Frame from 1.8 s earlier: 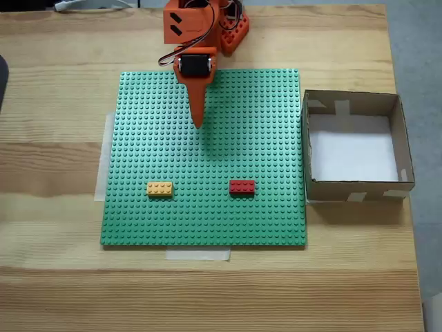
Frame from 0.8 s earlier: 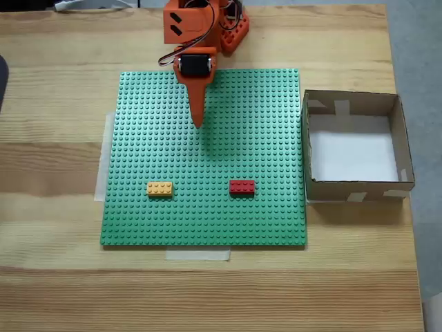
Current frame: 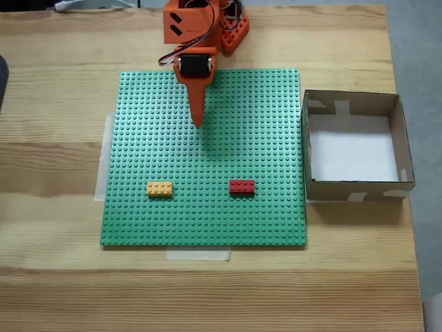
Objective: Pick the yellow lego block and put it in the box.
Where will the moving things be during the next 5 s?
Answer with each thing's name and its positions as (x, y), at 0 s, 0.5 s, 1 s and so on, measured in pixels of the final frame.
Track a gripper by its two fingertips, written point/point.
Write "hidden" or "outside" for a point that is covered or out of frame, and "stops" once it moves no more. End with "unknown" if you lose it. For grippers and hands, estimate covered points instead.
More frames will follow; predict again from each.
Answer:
orange robot gripper: (198, 128)/(198, 125) (198, 128)/(198, 125) (198, 128)/(198, 125) (198, 128)/(198, 125) (198, 128)/(198, 125) (198, 128)/(198, 125) (198, 128)/(198, 125) (198, 124)/(199, 122) (189, 108)/(190, 106) (166, 98)/(167, 95) (134, 113)/(135, 111)

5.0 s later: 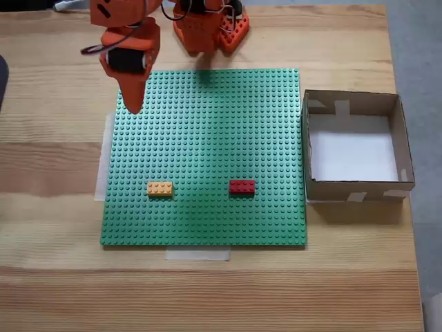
yellow lego block: (160, 189) (160, 189) (160, 189) (160, 189) (160, 189) (160, 189) (160, 189) (160, 187) (161, 181) (161, 176) (158, 174)
orange robot gripper: (134, 113)/(135, 111) (123, 153)/(125, 149) (124, 180)/(128, 166) (132, 202)/(139, 175) (149, 211)/(153, 178) (158, 211)/(160, 178) (159, 211)/(160, 177) (158, 200)/(160, 177) (159, 190)/(160, 175) (159, 186)/(160, 174) (155, 183)/(157, 171)

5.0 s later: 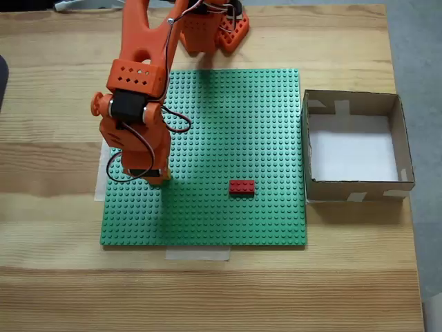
yellow lego block: (158, 174) (153, 159) (155, 147) (189, 149) (249, 150) (300, 118) (344, 82) (366, 62) (371, 67) (367, 91) (361, 120)
orange robot gripper: (155, 183)/(157, 171) (152, 166)/(154, 155) (155, 151)/(156, 143) (194, 152)/(190, 145) (256, 152)/(249, 147) (309, 118)/(298, 114) (352, 80)/(340, 77) (373, 61)/(360, 56) (378, 66)/(365, 62) (374, 91)/(361, 86) (368, 121)/(357, 115)

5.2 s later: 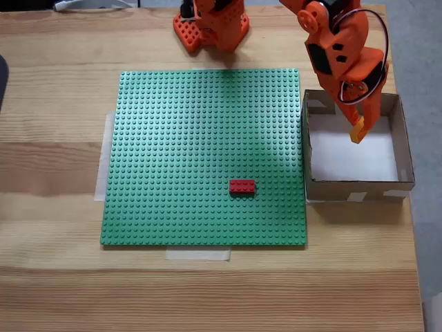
yellow lego block: (360, 130) (359, 139) (355, 147) (354, 151) (355, 152) (353, 154) stops
orange robot gripper: (367, 130)/(356, 124) (366, 140)/(355, 134) (363, 149)/(351, 143) (361, 152)/(350, 147) (363, 153)/(351, 148) (372, 156)/(355, 148) (370, 142)/(354, 137) (350, 122)/(336, 120) (279, 115)/(276, 112) (217, 114)/(217, 111) (199, 113)/(199, 110)

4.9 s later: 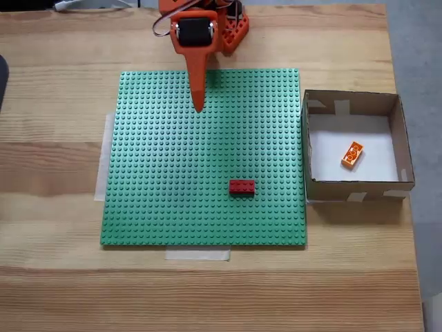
orange robot gripper: (199, 112)/(199, 109) (198, 115)/(198, 112) (202, 123)/(202, 120) (201, 129)/(201, 126) stops

